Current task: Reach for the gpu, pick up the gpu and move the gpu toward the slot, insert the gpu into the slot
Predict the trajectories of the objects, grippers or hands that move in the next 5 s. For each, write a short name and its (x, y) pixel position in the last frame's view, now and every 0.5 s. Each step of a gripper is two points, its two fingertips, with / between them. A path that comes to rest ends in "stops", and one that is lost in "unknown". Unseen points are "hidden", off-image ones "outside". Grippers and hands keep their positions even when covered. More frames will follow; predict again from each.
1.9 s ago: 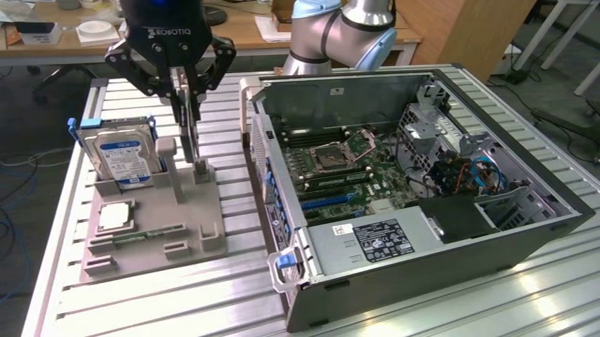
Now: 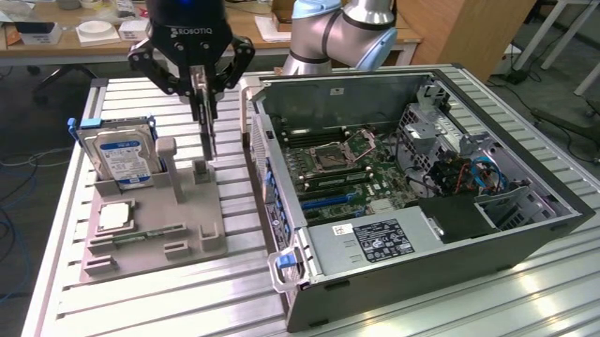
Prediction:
graphics card: (204, 114) (208, 113) (211, 112) (215, 110) (224, 109) (235, 108) (246, 107) (256, 106) (265, 105) (273, 104) (282, 104)
gripper: (212, 119)/(199, 121) (212, 117)/(199, 119) (213, 116)/(200, 117) (221, 115)/(208, 116) (230, 114)/(217, 115) (240, 113)/(227, 114) (250, 112)/(237, 113) (259, 111)/(247, 112) (267, 110)/(255, 112) (275, 109)/(263, 111) (283, 108)/(271, 110)

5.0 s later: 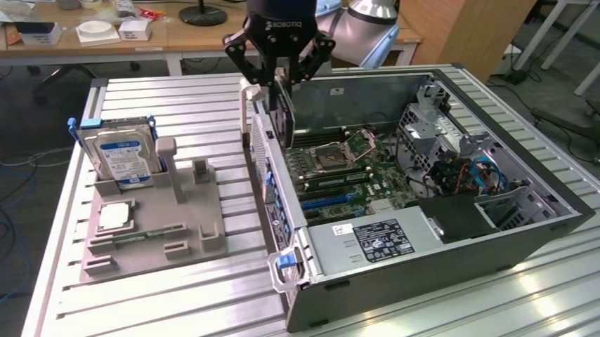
graphics card: (282, 104) (290, 103) (298, 102) (305, 101) (313, 101) (320, 100) (327, 99) (334, 98) (340, 97) (347, 96) (353, 95)
gripper: (283, 108)/(271, 110) (291, 108)/(279, 109) (298, 107)/(287, 108) (305, 106)/(293, 108) (313, 105)/(301, 107) (321, 105)/(310, 106) (328, 104)/(317, 105) (334, 103)/(324, 104) (341, 103)/(330, 104) (347, 102)/(336, 103) (353, 101)/(343, 102)

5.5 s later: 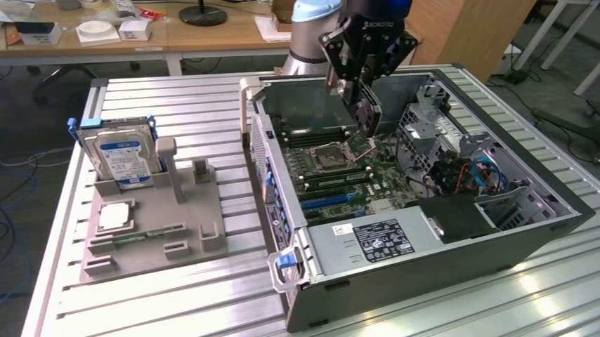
graphics card: (359, 95) (364, 94) (366, 94) (366, 94) (368, 94) (370, 94) (374, 94) (377, 94) stops
gripper: (360, 101)/(349, 102) (365, 100)/(355, 101) (366, 100)/(355, 101) (366, 100)/(355, 101) (368, 100)/(358, 101) (371, 100)/(361, 101) (375, 99)/(365, 101) (378, 99)/(368, 100) stops

